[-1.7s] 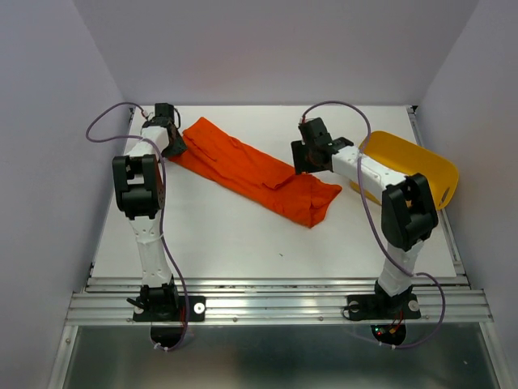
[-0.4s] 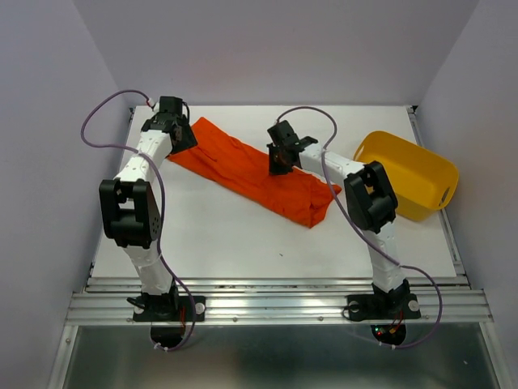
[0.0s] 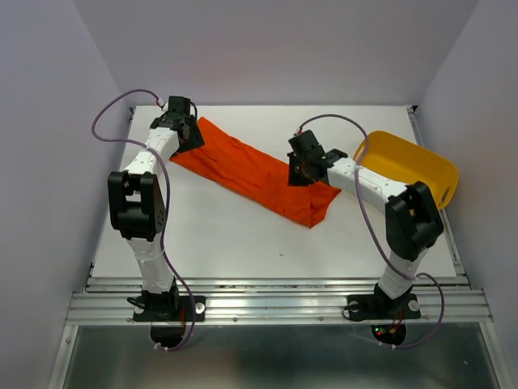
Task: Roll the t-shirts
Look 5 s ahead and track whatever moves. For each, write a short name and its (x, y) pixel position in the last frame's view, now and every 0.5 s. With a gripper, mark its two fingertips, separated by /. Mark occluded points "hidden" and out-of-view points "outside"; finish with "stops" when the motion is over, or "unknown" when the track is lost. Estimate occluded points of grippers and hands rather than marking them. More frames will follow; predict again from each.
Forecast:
orange t-shirt: (253, 172) (253, 172) (253, 173) (253, 173) (253, 173) (243, 181) (231, 192) (230, 193) (227, 191) (235, 176) (241, 167)
robot's left gripper: (179, 154)/(198, 147) (186, 168)/(204, 163) (183, 166)/(201, 161) (184, 136)/(202, 129) (202, 150)/(219, 145) (184, 176)/(201, 171) (202, 201)/(222, 197) (196, 187)/(216, 181) (185, 183)/(205, 177) (185, 190)/(205, 184) (179, 197)/(196, 190)
robot's right gripper: (289, 184)/(290, 184) (307, 212)/(308, 212) (317, 213)/(318, 213) (317, 202)/(319, 203) (316, 217)/(318, 217) (310, 198)/(312, 198) (295, 147)/(304, 146) (283, 166)/(292, 166) (259, 177)/(265, 177) (268, 147)/(277, 146) (246, 174)/(256, 173)

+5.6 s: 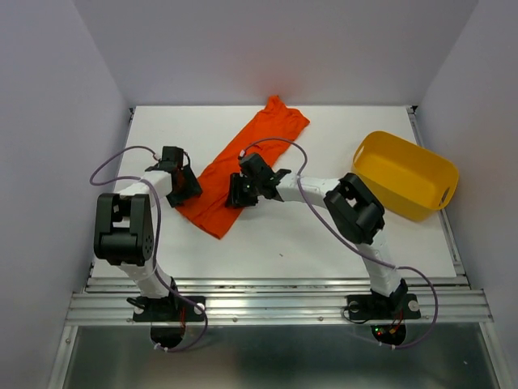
orange t-shirt: (241, 167) (256, 177) (270, 182) stops
robot's left gripper: (184, 203)/(199, 195) (207, 224)/(224, 215) (215, 227)/(227, 221) (213, 223)/(226, 217) (213, 223)/(226, 218) (213, 223)/(226, 218) (214, 223)/(227, 218) (219, 225)/(233, 220) (234, 244)/(245, 241) (239, 249)/(246, 246) (243, 248)/(243, 248)
robot's right gripper: (227, 206)/(235, 206) (274, 215)/(283, 216) (284, 213)/(294, 214) (262, 243)/(272, 244) (262, 245)/(266, 246) (263, 244)/(263, 244) (269, 242)/(269, 242) (275, 249)/(279, 249) (287, 244)/(297, 246) (307, 246)/(317, 249) (307, 250)/(309, 250)

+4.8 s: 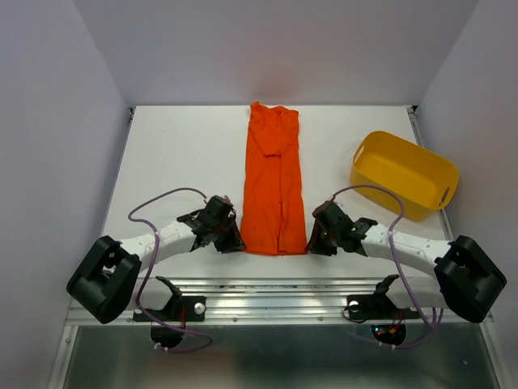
orange t-shirt: (274, 182) (274, 182) (274, 182) (274, 181) (274, 179) (273, 170) (273, 167) stops
robot's left gripper: (241, 248)/(245, 247) (243, 248)/(243, 248) (243, 248)/(243, 248) (244, 248)/(244, 248) (246, 240)/(246, 240) (254, 217)/(254, 217) (255, 205)/(255, 205) (248, 200)/(248, 200) (237, 204)/(253, 198) (249, 200)/(249, 200) (249, 205)/(249, 205)
robot's right gripper: (306, 249)/(311, 250) (301, 246)/(311, 249) (302, 246)/(310, 249) (300, 246)/(308, 249) (303, 242)/(303, 242) (299, 220)/(299, 220) (301, 205)/(301, 205) (301, 203)/(301, 203) (296, 196)/(303, 198) (290, 208)/(291, 208) (278, 202)/(279, 202)

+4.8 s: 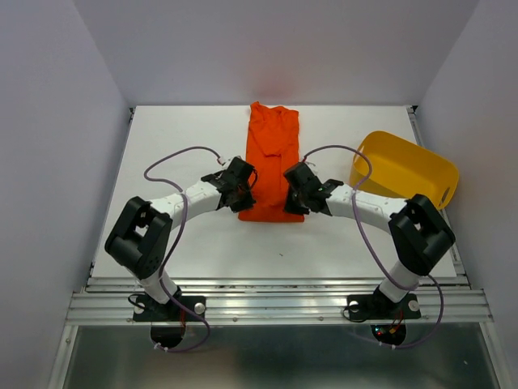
orange t-shirt: (273, 165) (272, 164) (272, 164) (272, 164) (272, 164) (272, 164) (271, 166) (267, 178) (264, 177) (263, 173) (262, 171)
robot's left gripper: (251, 207)/(251, 207) (246, 204)/(246, 204) (242, 193)/(242, 193) (230, 217)/(243, 211) (234, 215)/(243, 210) (241, 214)/(241, 214) (240, 215)/(240, 215) (236, 235)/(236, 235) (235, 224)/(235, 224) (234, 209)/(234, 209) (231, 198)/(231, 198)
robot's right gripper: (284, 209)/(285, 209) (279, 201)/(279, 201) (288, 184)/(291, 185) (295, 221)/(307, 226) (294, 219)/(303, 224) (299, 217)/(302, 219) (301, 219)/(301, 219) (302, 232)/(302, 232) (300, 222)/(300, 222) (294, 209)/(294, 209) (287, 202)/(287, 202)

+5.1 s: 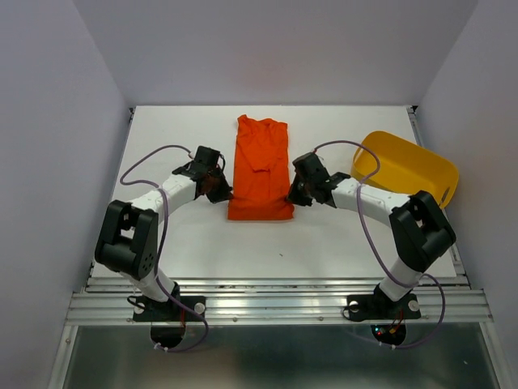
orange t-shirt: (261, 170) (261, 169) (261, 169) (261, 169) (261, 170) (262, 170) (262, 171) (262, 171) (262, 171) (259, 183) (258, 187)
robot's left gripper: (232, 196)/(232, 196) (230, 195)/(234, 193) (225, 173)/(225, 173) (240, 196)/(240, 196) (237, 199)/(237, 199) (249, 208)/(249, 208) (248, 202)/(248, 202) (243, 208)/(243, 208) (244, 208)/(244, 208) (237, 226)/(237, 226) (232, 228)/(232, 228)
robot's right gripper: (287, 199)/(287, 199) (288, 199)/(288, 199) (289, 189)/(291, 190) (275, 200)/(275, 200) (283, 201)/(283, 201) (279, 209)/(279, 209) (282, 201)/(282, 201) (287, 205)/(287, 205) (288, 207)/(288, 207) (289, 221)/(289, 221) (288, 216)/(288, 216)

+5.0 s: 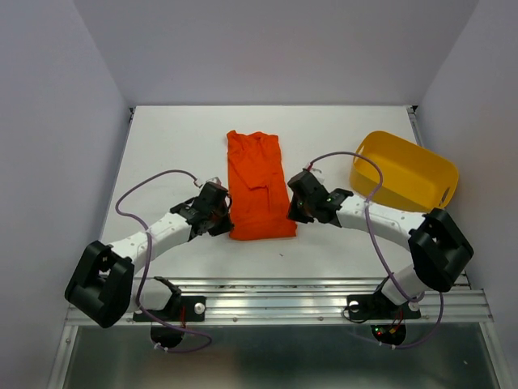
orange t-shirt: (258, 187) (258, 188) (258, 188) (258, 188) (258, 188) (257, 186) (257, 182) (256, 178) stops
robot's left gripper: (232, 228)/(232, 228) (230, 237)/(230, 237) (222, 239)/(236, 232) (227, 244)/(234, 239) (231, 241)/(231, 241) (232, 229)/(232, 229) (230, 218)/(230, 218) (227, 206)/(227, 206) (227, 200)/(227, 200) (219, 197)/(229, 192) (225, 177)/(225, 177)
robot's right gripper: (288, 216)/(288, 216) (292, 230)/(292, 230) (292, 232)/(305, 235) (295, 234)/(303, 238) (293, 237)/(293, 237) (292, 227)/(292, 227) (292, 215)/(292, 215) (288, 202)/(288, 202) (286, 195)/(286, 195) (283, 194)/(287, 196) (284, 182)/(285, 182)

